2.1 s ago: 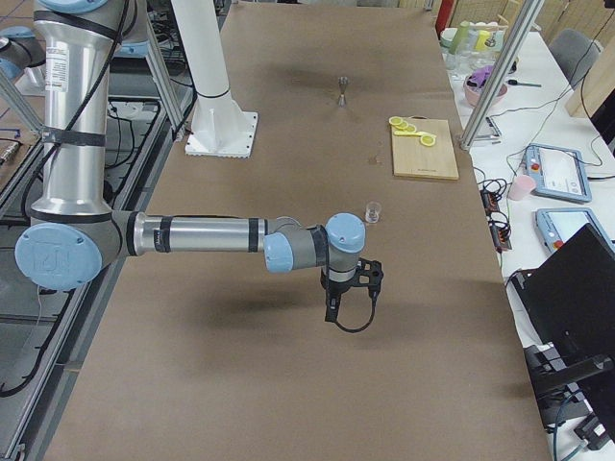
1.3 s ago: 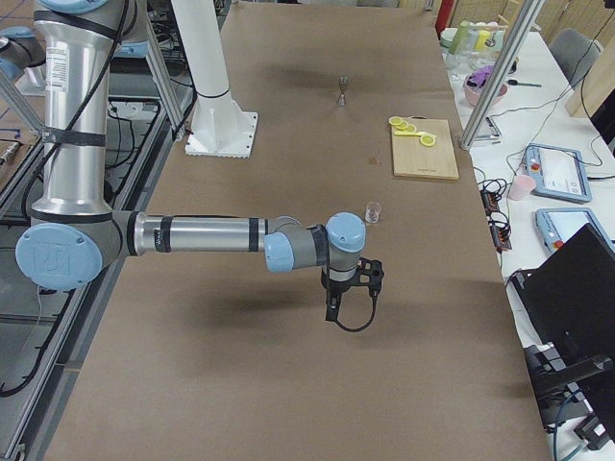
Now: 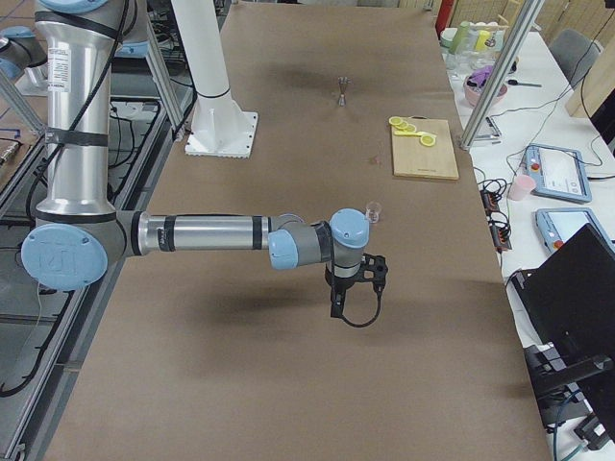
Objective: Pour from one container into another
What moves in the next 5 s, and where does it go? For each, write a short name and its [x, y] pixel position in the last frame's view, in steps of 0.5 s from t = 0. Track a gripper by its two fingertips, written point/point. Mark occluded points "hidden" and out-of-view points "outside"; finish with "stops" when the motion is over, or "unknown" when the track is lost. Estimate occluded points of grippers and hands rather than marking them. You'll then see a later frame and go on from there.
robot's left gripper: outside outside outside outside outside outside outside [358, 2]/[359, 9] [355, 12]/[356, 20] [352, 22]/[353, 30] [342, 35]/[342, 45]
robot's right gripper: [338, 284]/[335, 313] [343, 275]/[342, 304] [344, 270]/[344, 299] [342, 269]/[347, 298] [346, 272]/[356, 300] [359, 274]/[374, 299] [368, 276]/[389, 298] [371, 285]/[398, 300] [384, 262]/[412, 273] [387, 233]/[414, 243] [381, 230]/[408, 240]

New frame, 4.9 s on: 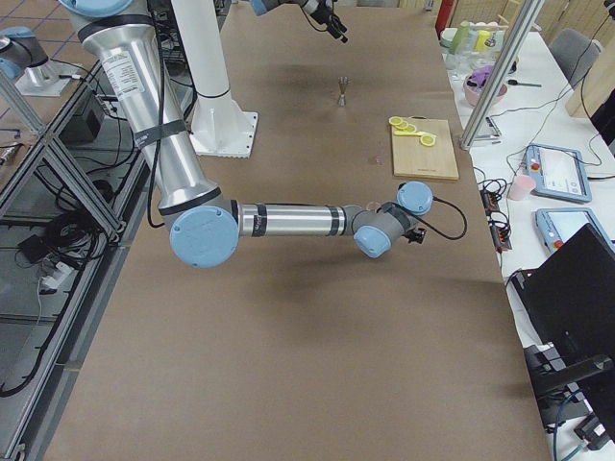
robot's left gripper: [344, 33]/[345, 42] [337, 49]/[337, 59] [335, 63]/[334, 74] [331, 74]/[330, 84] [331, 82]/[329, 92] [331, 85]/[330, 95] [334, 84]/[333, 94] [339, 84]/[338, 95] [341, 87]/[341, 97] stops
robot's right gripper: [382, 230]/[408, 240] [380, 224]/[406, 234] [377, 217]/[401, 229] [371, 216]/[395, 227] [368, 214]/[392, 226] [368, 215]/[393, 224] [365, 217]/[390, 226] [358, 215]/[382, 225] [356, 212]/[379, 222] [361, 211]/[384, 222] [363, 211]/[386, 222]

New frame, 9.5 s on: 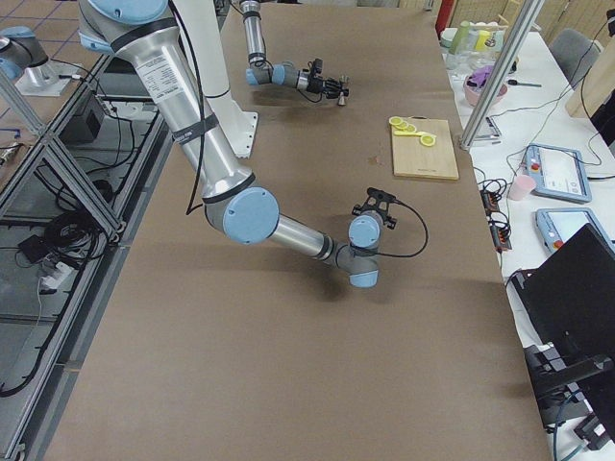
steel jigger: [343, 90] [347, 90] [351, 90] [362, 92] [371, 98] [377, 105] [381, 111] hidden hidden hidden hidden
robot's left gripper: [348, 92]/[348, 95] [348, 92]/[348, 95] [352, 93]/[352, 96] [368, 94]/[367, 97] [376, 101]/[376, 104] [381, 108]/[381, 112] [385, 111]/[384, 116] [387, 115]/[386, 120] [388, 118]/[388, 123] stops
robot's right gripper: [366, 209]/[388, 217] [369, 208]/[387, 215] [372, 209]/[384, 213] [378, 203]/[390, 209] [385, 187]/[397, 193] [384, 171]/[397, 176] [378, 150]/[391, 156] [374, 136]/[387, 142] [380, 135]/[393, 140] [384, 130]/[398, 135] [389, 120]/[403, 125]

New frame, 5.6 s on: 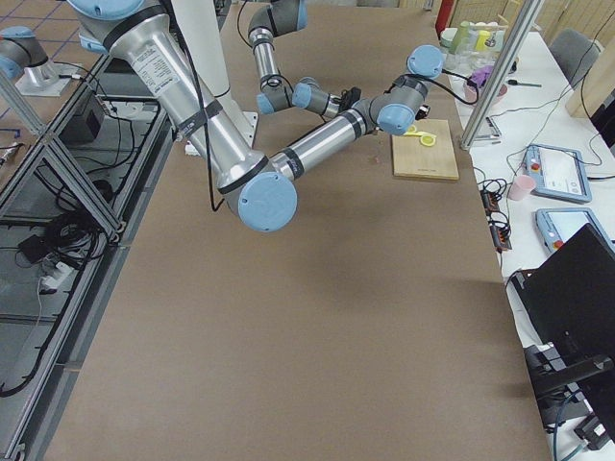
small clear glass cup: hidden hidden [396, 125] [395, 125] [394, 125] [394, 122] [393, 118] [394, 115] stops

